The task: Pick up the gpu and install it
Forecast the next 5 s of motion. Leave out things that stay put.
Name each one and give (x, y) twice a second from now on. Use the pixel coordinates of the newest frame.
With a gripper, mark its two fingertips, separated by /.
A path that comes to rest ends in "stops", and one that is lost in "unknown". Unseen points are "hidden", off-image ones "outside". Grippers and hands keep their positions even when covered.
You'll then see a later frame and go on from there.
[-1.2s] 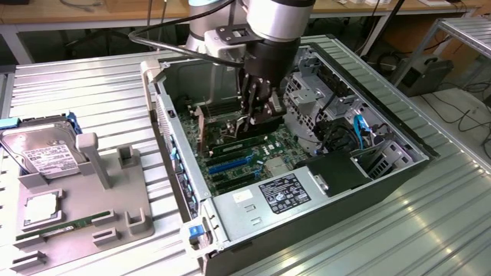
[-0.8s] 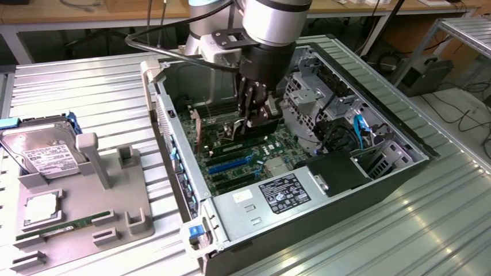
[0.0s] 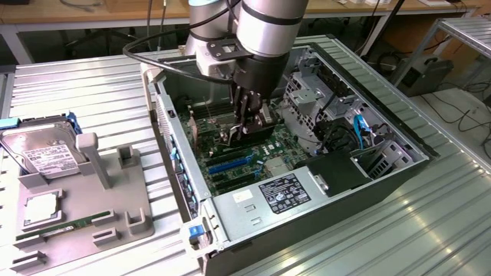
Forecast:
graphics card: (235, 134) (234, 137) (233, 140) (232, 143) (231, 145) (230, 148) (229, 150) (229, 151) stops
gripper: (239, 131)/(243, 138) (238, 135)/(242, 141) (237, 138)/(241, 144) (236, 141)/(239, 148) (235, 143)/(238, 150) (234, 146)/(237, 152) (234, 147)/(237, 153) (234, 148)/(237, 154) (233, 149)/(236, 156) stops

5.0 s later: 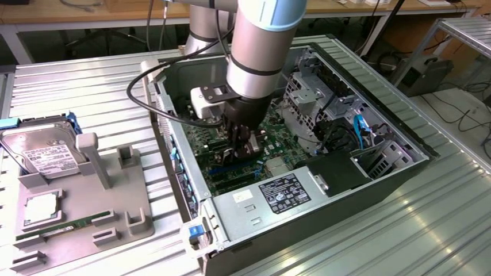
gripper: (232, 153)/(235, 159) (231, 154)/(235, 161) (231, 152)/(235, 162) (232, 146)/(237, 156) (232, 142)/(237, 152) (232, 145)/(234, 148) (230, 147)/(230, 148) (229, 149)/(229, 149) stops

